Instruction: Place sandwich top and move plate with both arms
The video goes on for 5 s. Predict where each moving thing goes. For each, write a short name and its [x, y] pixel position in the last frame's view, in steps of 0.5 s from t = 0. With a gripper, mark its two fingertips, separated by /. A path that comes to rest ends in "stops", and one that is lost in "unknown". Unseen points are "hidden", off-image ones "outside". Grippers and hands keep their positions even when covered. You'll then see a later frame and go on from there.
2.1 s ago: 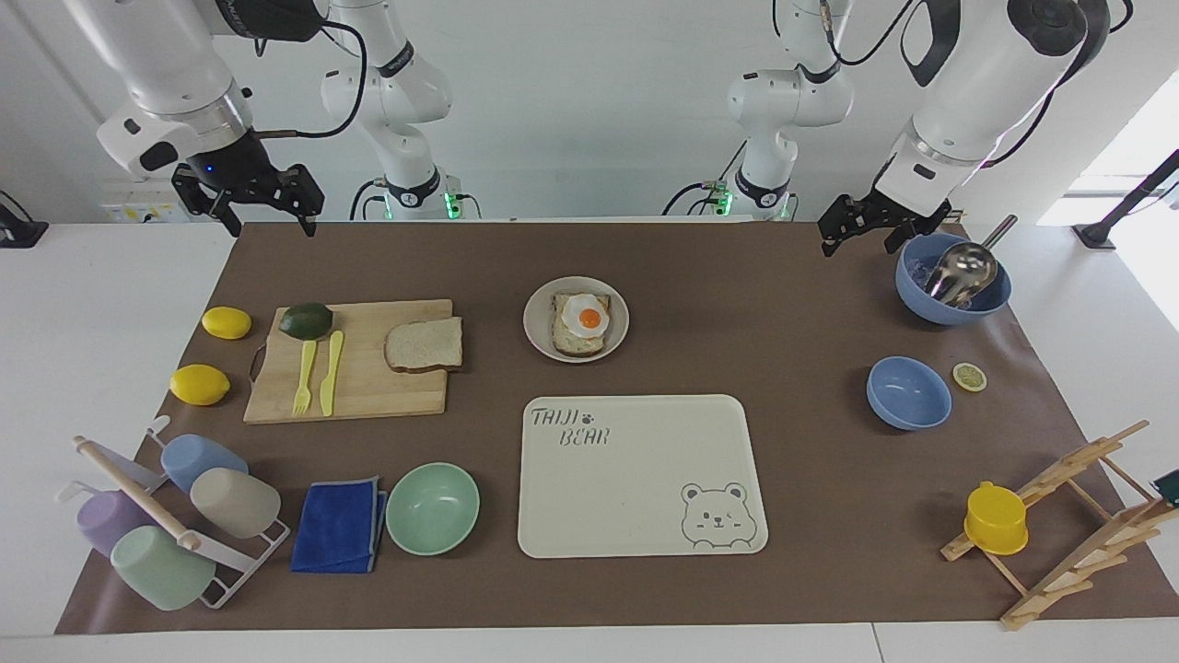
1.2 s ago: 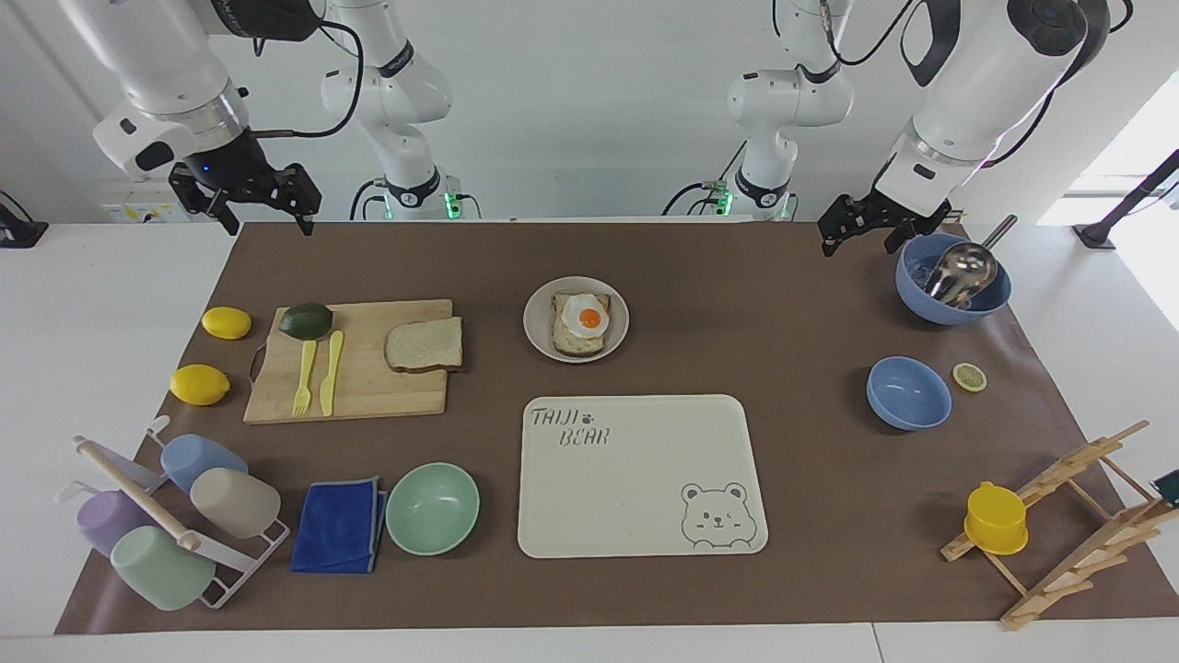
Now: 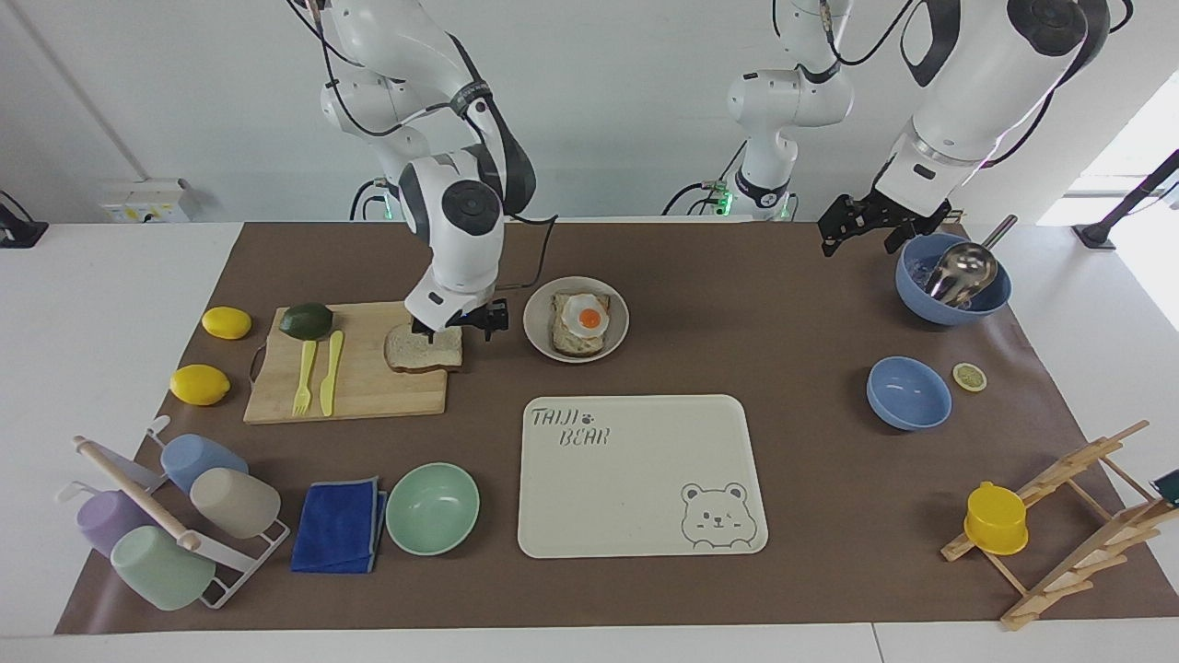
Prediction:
plain bread slice: [424, 344] [424, 344] [424, 344] [424, 344] [430, 346] [517, 326] [557, 320] [573, 322] stops
robot's left gripper: [830, 251]/[887, 247] [830, 251]/[887, 247] [830, 251]/[887, 247] [830, 251]/[887, 247] [830, 251]/[887, 247] [830, 251]/[887, 247] [833, 252]/[890, 247] [842, 253]/[899, 247] [846, 254]/[902, 248] [810, 267]/[863, 263] [696, 284]/[744, 282]
robot's right gripper: [431, 341]/[482, 339] [431, 338]/[479, 338] [427, 340]/[469, 339] [427, 341]/[462, 340] [445, 340]/[452, 340] [544, 303]/[549, 303] [576, 308]/[581, 308] [583, 304]/[598, 303] [566, 298]/[615, 295] [378, 268]/[441, 273] [288, 246]/[353, 253]

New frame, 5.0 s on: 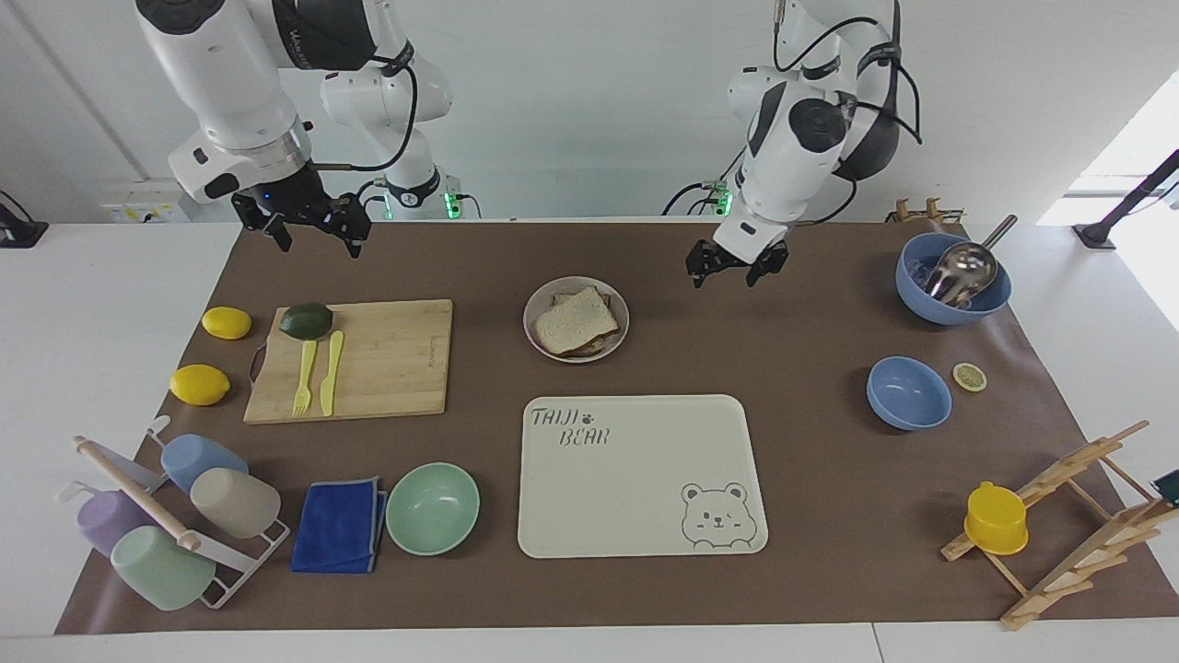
plain bread slice: [575, 320] [575, 320] [575, 320] [575, 320] [582, 324] [579, 326] [593, 335] [634, 387] [650, 436] [649, 454] [648, 456]
round beige plate: [577, 319] [577, 319] [577, 319] [577, 319] [580, 322] [578, 324] [593, 332] [631, 381] [647, 429] [648, 448] [648, 451]
toast with fried egg: [580, 322] [580, 322] [580, 322] [580, 322] [586, 326] [584, 328] [599, 337] [637, 387] [652, 434] [652, 452] [653, 454]
robot's left gripper: [701, 284]/[749, 282] [639, 295]/[683, 295] [624, 310]/[664, 311] [620, 318]/[647, 317] [621, 318]/[630, 318] [621, 317]/[623, 317] [641, 323]/[643, 323] [703, 366]/[705, 366] [702, 429]/[705, 429] [705, 444]/[707, 444] [704, 447]/[706, 448]
robot's right gripper: [289, 246]/[354, 252] [249, 263]/[314, 265] [237, 260]/[304, 261] [231, 257]/[298, 256] stops

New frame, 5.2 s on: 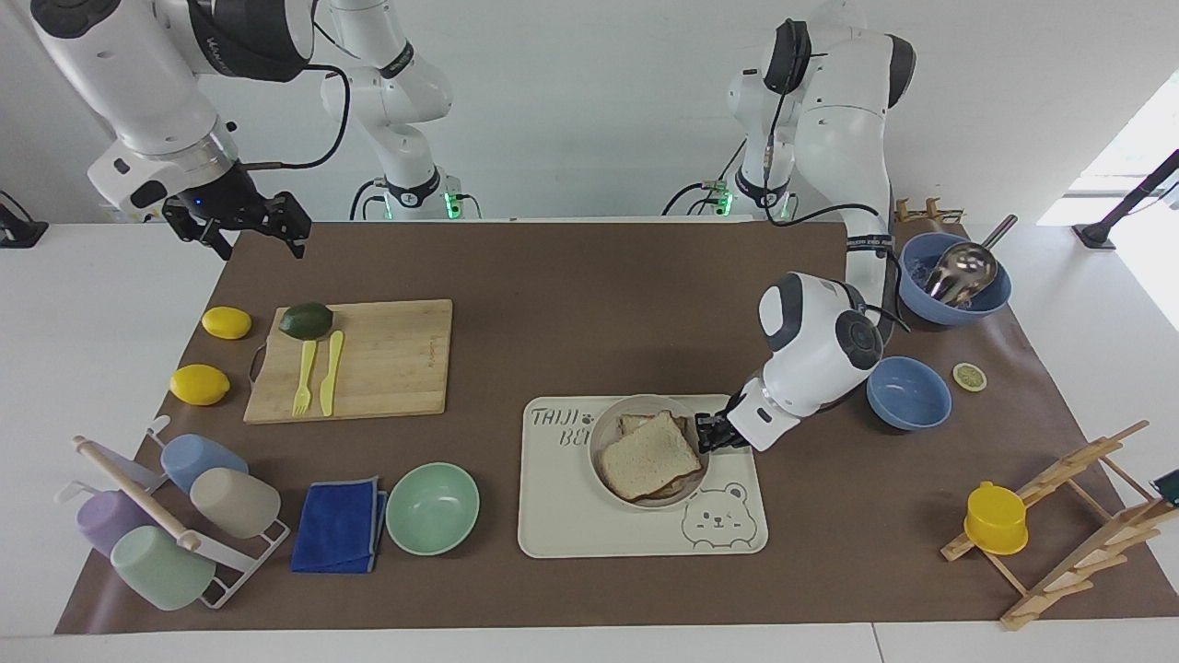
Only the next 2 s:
robot's left gripper: [704, 448]/[706, 448] [696, 443]/[729, 447] [801, 408]/[848, 410] [897, 306]/[956, 303] [879, 243]/[937, 240]

